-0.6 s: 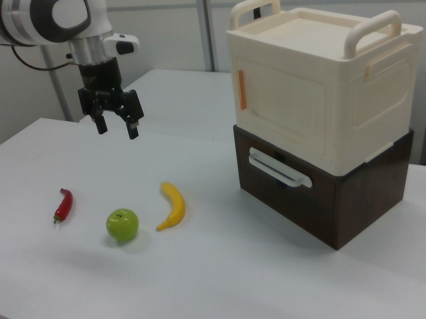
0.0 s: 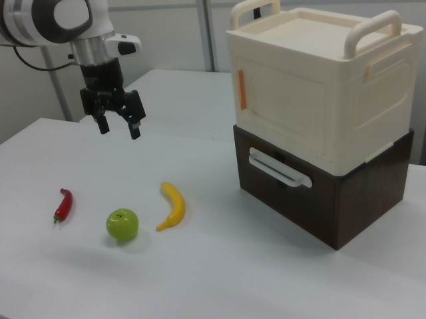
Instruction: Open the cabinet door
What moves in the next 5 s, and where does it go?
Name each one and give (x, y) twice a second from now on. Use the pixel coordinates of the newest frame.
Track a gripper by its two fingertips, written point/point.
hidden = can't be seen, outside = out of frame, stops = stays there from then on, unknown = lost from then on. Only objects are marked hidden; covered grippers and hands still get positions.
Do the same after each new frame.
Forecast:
cream cabinet door with orange handle: (280, 103) (280, 103) (280, 103) (280, 103) (280, 103) (280, 103) (280, 103) (280, 103) (279, 104) (276, 106) (273, 107)
gripper: (136, 137)/(108, 133) (161, 134)/(136, 127) (205, 115)/(182, 107) (240, 109)/(219, 98) (252, 103)/(231, 94) (253, 102)/(237, 96) (249, 101)/(241, 98) (244, 100)/(241, 99) (239, 101)/(236, 100) (229, 106)/(224, 103) (221, 92)/(205, 86)

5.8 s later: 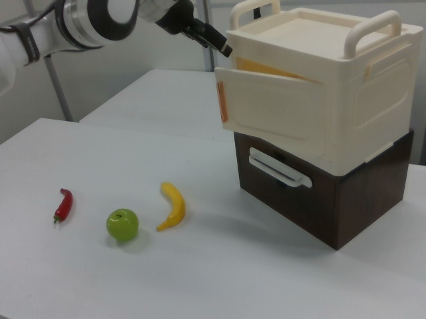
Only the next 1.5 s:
cream cabinet door with orange handle: (271, 108) (266, 115) (262, 122) (258, 128)
gripper: (230, 52)/(210, 44) (236, 63)/(216, 54) (226, 75)/(203, 72) (203, 93)/(178, 89)

